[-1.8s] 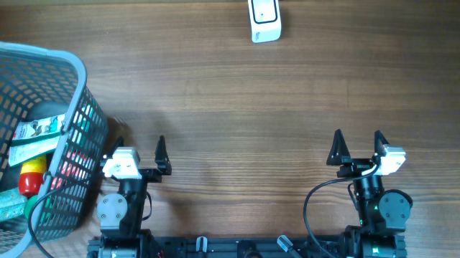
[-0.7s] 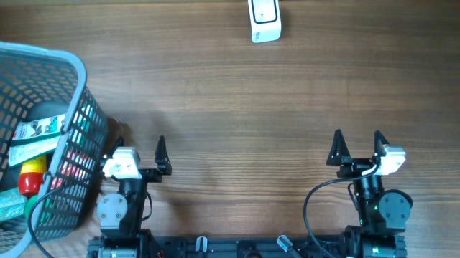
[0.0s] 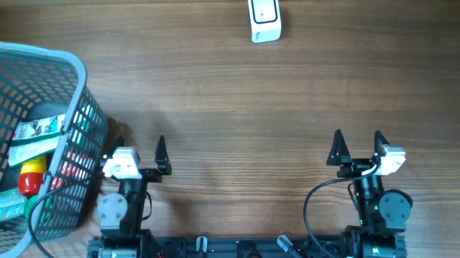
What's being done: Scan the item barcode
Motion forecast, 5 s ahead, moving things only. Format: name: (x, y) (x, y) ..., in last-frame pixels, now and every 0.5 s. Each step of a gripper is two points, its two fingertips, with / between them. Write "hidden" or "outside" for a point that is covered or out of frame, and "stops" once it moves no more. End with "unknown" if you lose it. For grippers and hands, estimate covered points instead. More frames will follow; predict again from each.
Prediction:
green and white pouch: (47, 138) (47, 138) (47, 138) (47, 138) (47, 138) (47, 138) (47, 138) (50, 132) (79, 115) (124, 94) (164, 80)
robot's left gripper: (123, 136)/(161, 136) (149, 134)/(182, 145) (131, 118)/(170, 130) (109, 120)/(151, 118) (4, 107)/(39, 65) (13, 156)/(9, 113) (57, 157)/(55, 122) (64, 132)/(64, 131) (13, 108)/(13, 108) (104, 83)/(105, 83) (194, 96)/(194, 96)

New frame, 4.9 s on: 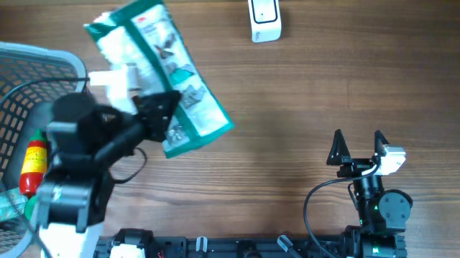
green and white pouch: (160, 77) (180, 89) (201, 101) (222, 113) (222, 116) (222, 120) (222, 124) stops
red stick packet: hidden hidden hidden (71, 168) hidden hidden hidden (71, 168) (71, 168) (71, 169) (56, 146)
robot's left gripper: (177, 93)/(177, 93) (237, 119)/(237, 119) (235, 123)/(235, 123) (225, 123)/(229, 124) (202, 138)/(234, 139) (163, 85)/(203, 80) (58, 63)/(104, 40) (13, 153)/(13, 107) (62, 165)/(60, 129) (77, 174)/(76, 149) (62, 150)/(62, 150)

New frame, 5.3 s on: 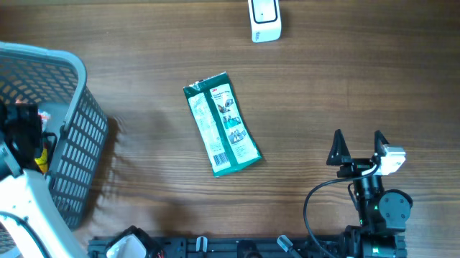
red stick packet: (33, 110) (50, 92) (66, 74) (76, 63) hidden hidden (262, 131) stops
robot's left gripper: (29, 117)/(29, 117) (31, 125)/(31, 125) (23, 92)/(23, 92) (149, 73)/(149, 73) (264, 115)/(264, 115) (265, 119)/(265, 119) (267, 127)/(282, 131) (225, 80)/(265, 85) (37, 128)/(61, 87) (27, 163)/(24, 124) (70, 143)/(87, 115)

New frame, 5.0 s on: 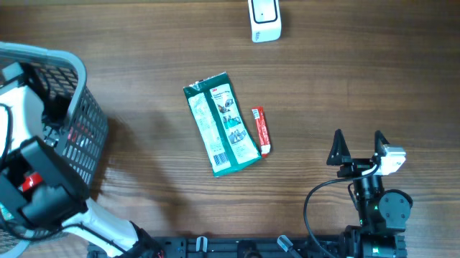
small red and white pack: (79, 133) (79, 133) hidden hidden (215, 60) (242, 82) (269, 104) (285, 118) stops
robot's left gripper: (70, 143)/(87, 115) (79, 141)/(87, 131) (50, 119)/(58, 107) (75, 79)/(86, 67) (237, 68)/(250, 66) (283, 110)/(295, 109) (255, 110)/(290, 109) (133, 76)/(174, 54) (36, 145)/(53, 97) (18, 208)/(9, 164) (41, 231)/(33, 194)

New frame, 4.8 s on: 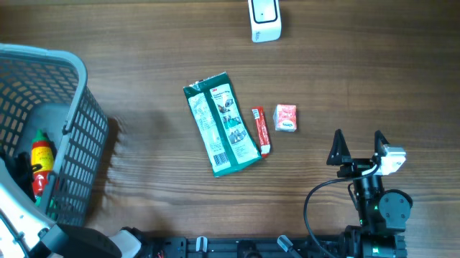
red stick packet: (262, 131) (262, 131) (262, 131) (262, 131) (262, 131) (262, 131) (262, 131) (262, 131) (261, 131) (258, 132) (252, 134)
small red and white pack: (285, 118) (285, 118) (285, 118) (285, 118) (285, 118) (285, 118) (285, 118) (285, 118) (290, 119) (299, 121) (299, 121)
green-lidded jar: (39, 208) hidden hidden hidden (13, 153) hidden hidden (271, 93) (277, 114) (276, 125) (270, 126)
robot's left gripper: (34, 220)/(27, 182) (54, 231)/(46, 197) (64, 233)/(55, 200) (70, 227)/(63, 205) (13, 166)/(5, 137) (118, 71)/(134, 46) (238, 73)/(261, 62) (256, 95)/(276, 87) (264, 117)/(285, 112) (274, 127)/(296, 123) (257, 119)/(279, 113)

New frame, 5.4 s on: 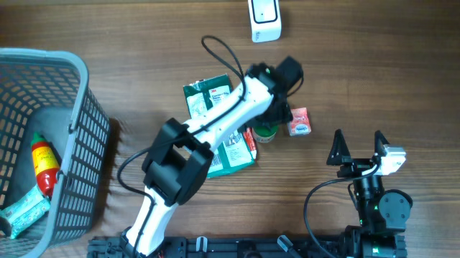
red sauce bottle with yellow label: (45, 165) (45, 165) hidden (45, 165) (45, 165) (45, 165) (47, 164) (50, 163) (42, 137) (17, 75) (160, 70)
robot's left gripper: (246, 126)/(280, 119) (161, 53)/(205, 30) (46, 70)/(75, 25) outside/(10, 41) outside outside (26, 172)/(43, 137) (44, 188)/(61, 162) (54, 170)/(63, 153) (26, 75)/(41, 61) (163, 82)/(182, 80)

